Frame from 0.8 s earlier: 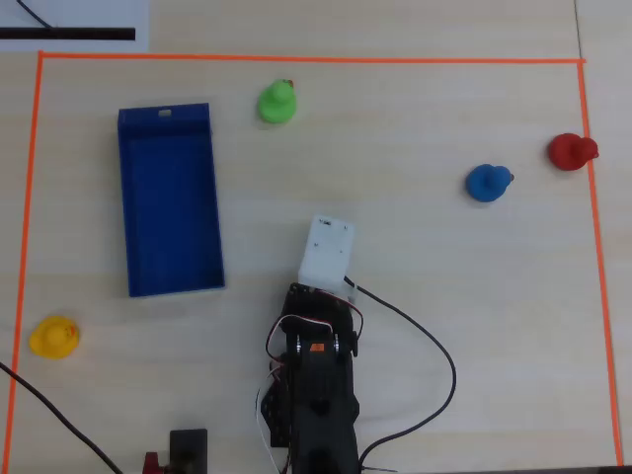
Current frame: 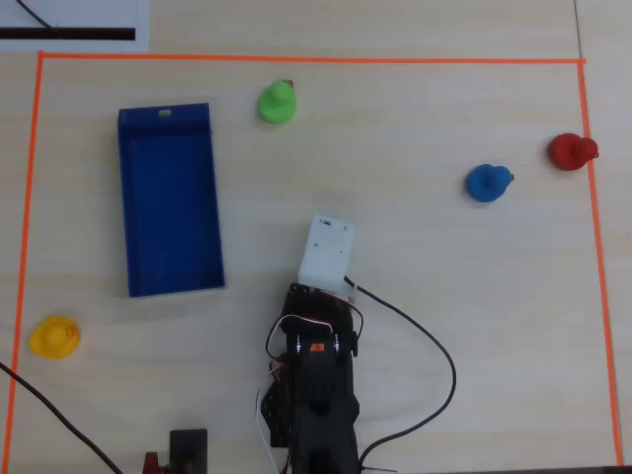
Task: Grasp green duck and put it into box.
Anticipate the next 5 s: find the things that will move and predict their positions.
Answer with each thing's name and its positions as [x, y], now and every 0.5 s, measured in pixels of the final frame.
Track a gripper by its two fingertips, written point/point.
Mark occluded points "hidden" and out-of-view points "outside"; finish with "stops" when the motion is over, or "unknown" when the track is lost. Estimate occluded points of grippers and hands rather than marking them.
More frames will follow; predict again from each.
gripper: [313, 291]/[308, 290] [313, 291]/[308, 290] [313, 291]/[308, 290] [313, 291]/[308, 290] [313, 291]/[308, 290] [312, 291]/[307, 290] [312, 291]/[309, 290] [329, 217]/[297, 206] [332, 126]/[292, 112] [306, 98]/[267, 90] [303, 92]/[266, 84]

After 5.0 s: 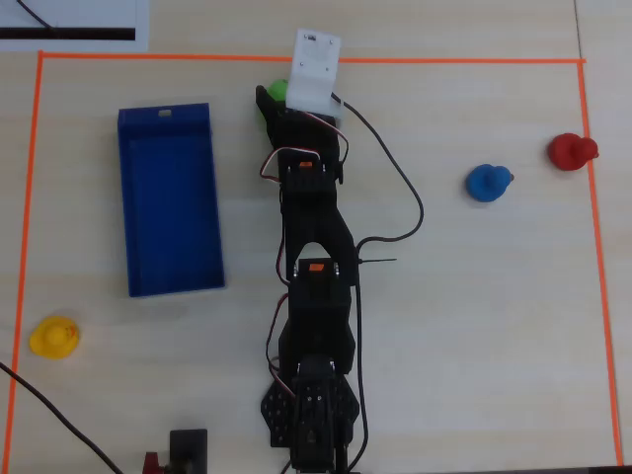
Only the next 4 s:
green rubber duck: [278, 103] [282, 102] [246, 114] hidden [161, 243] stops
gripper: [303, 92]/[266, 84] [300, 92]/[277, 86] [291, 87]/[283, 83] [173, 196]/[164, 193] [157, 216]/[141, 212] [212, 147]/[209, 146] [300, 157]/[300, 157] [304, 213]/[304, 213] [307, 291]/[307, 291]

